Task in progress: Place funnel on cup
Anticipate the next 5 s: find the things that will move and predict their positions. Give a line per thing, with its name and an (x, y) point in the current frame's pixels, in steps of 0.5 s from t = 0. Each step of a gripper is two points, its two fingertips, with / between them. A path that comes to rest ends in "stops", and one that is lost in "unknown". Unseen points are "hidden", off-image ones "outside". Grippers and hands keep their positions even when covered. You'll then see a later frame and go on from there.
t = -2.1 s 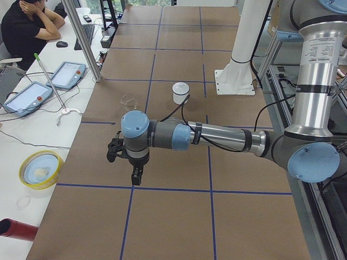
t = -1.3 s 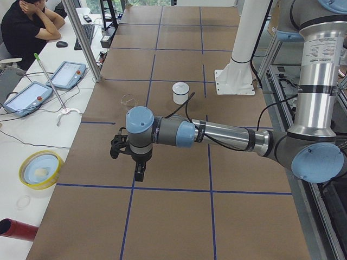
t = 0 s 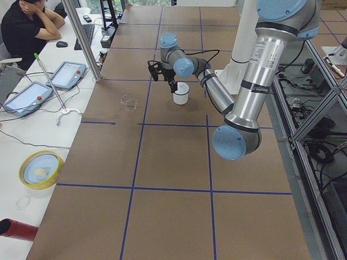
white round lid: (181, 88) (181, 88) (181, 88) (181, 88) (181, 88) (181, 87) (181, 86) (180, 89) (178, 99) (175, 109) (174, 117)
black robot gripper: (175, 92)/(172, 89) (182, 87)/(179, 85) (186, 84)/(183, 83) (185, 86)/(182, 85) (184, 86)/(181, 85) (184, 86)/(181, 85) (184, 85)/(181, 84) (183, 87)/(181, 87) (181, 98)/(179, 97) (179, 108)/(177, 107) (177, 116)/(175, 115)

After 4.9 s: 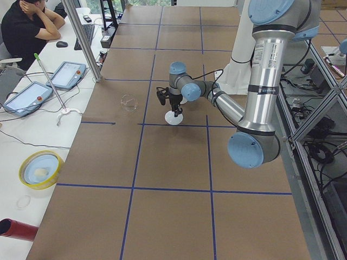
clear glass funnel: (129, 102) (129, 102) (129, 102) (129, 102) (129, 102) (129, 102) (129, 102) (129, 102) (129, 102) (127, 98) (124, 94)
black robot gripper: (177, 116)/(175, 115) (178, 116)/(176, 115) (178, 114)/(175, 113) (176, 110)/(173, 109) (163, 103)/(159, 104) (148, 104)/(144, 103) (135, 106)/(132, 102) (135, 107)/(132, 104) (135, 108)/(131, 105) (133, 104)/(130, 102) (130, 101)/(128, 99)

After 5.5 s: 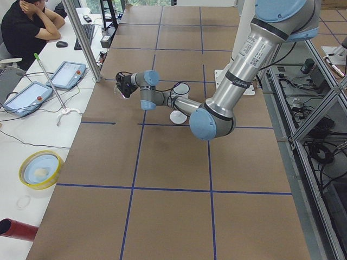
clear glass funnel: (123, 91) (138, 88) (155, 85) (169, 83) (178, 81) (182, 82) (181, 84) (179, 87) stops
black robot gripper: (128, 97)/(126, 96) (136, 87)/(134, 85) (148, 81)/(147, 80) (162, 80)/(160, 79) (172, 79)/(170, 79) (176, 80)/(174, 79) (174, 81)/(173, 81) (172, 83)/(171, 82) (174, 83)/(172, 83) (175, 83)/(171, 81) (177, 82)/(169, 79)

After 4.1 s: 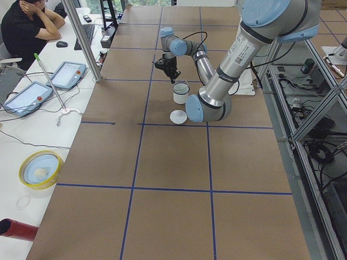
black robot gripper: (174, 83)/(172, 83) (175, 83)/(171, 81) (177, 82)/(169, 79) (178, 81)/(168, 77) (159, 107)/(151, 103) (138, 134)/(132, 131) (123, 157)/(120, 154) (116, 173)/(116, 169) (109, 188)/(112, 183) (110, 193)/(113, 188) (112, 196)/(115, 190)

